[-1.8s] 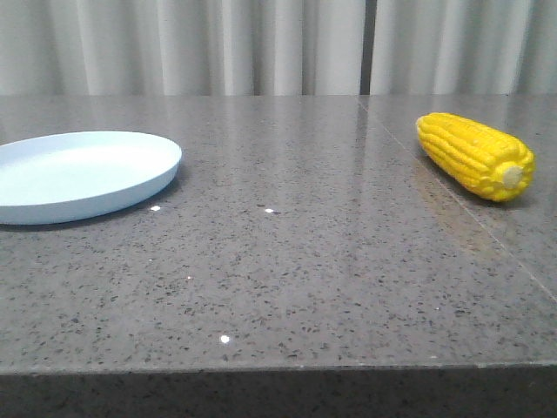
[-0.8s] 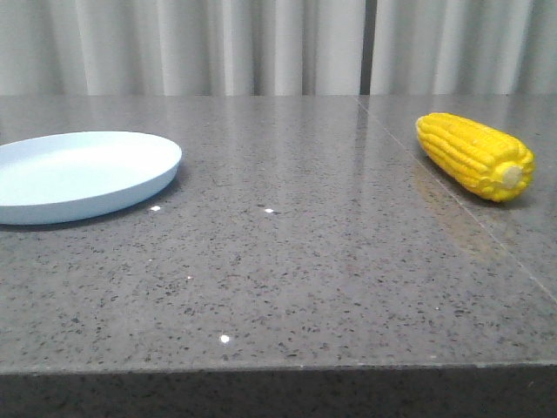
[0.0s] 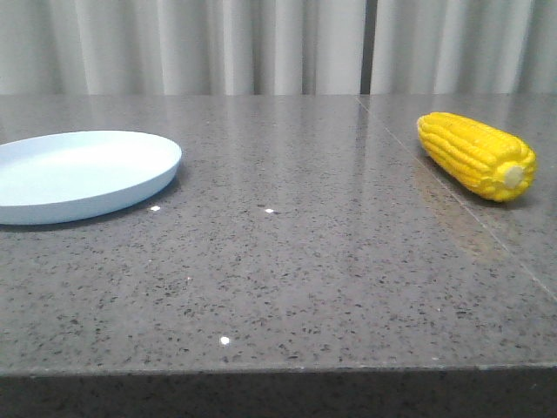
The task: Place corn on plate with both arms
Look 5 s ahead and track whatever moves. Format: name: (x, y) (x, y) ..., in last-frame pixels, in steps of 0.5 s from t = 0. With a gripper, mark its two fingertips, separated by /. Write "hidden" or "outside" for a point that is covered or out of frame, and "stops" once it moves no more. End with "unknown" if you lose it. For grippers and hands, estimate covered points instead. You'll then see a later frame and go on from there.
light blue plate: (70, 177) (70, 177) (70, 177) (70, 177) (70, 177) (72, 177) (82, 178) (94, 173) (144, 140) (204, 148) (243, 184)
robot's left gripper: outside outside outside outside outside/(2, 100) outside/(15, 158) outside outside (19, 82)/(20, 82) (137, 142)/(138, 142) (117, 143)/(150, 132)

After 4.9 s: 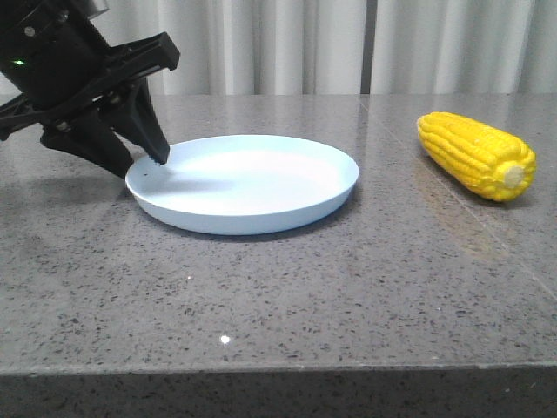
yellow corn cob: (476, 156) (476, 156) (476, 156) (476, 156) (476, 156) (476, 156) (476, 156) (477, 152) (435, 89) (299, 108) (265, 162)
robot's left gripper: (126, 159)/(155, 147) outside outside outside outside stops
robot's right gripper: outside outside outside outside outside outside (443, 124)/(506, 135) (446, 142)/(487, 149) (432, 60)/(477, 67) (242, 92)/(291, 97) (244, 152)/(294, 154)

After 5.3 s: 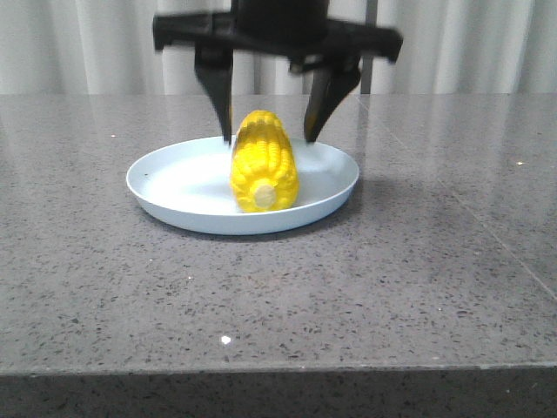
robot's right gripper: (245, 125)/(309, 128) (376, 18)/(425, 29) outside outside outside outside stops

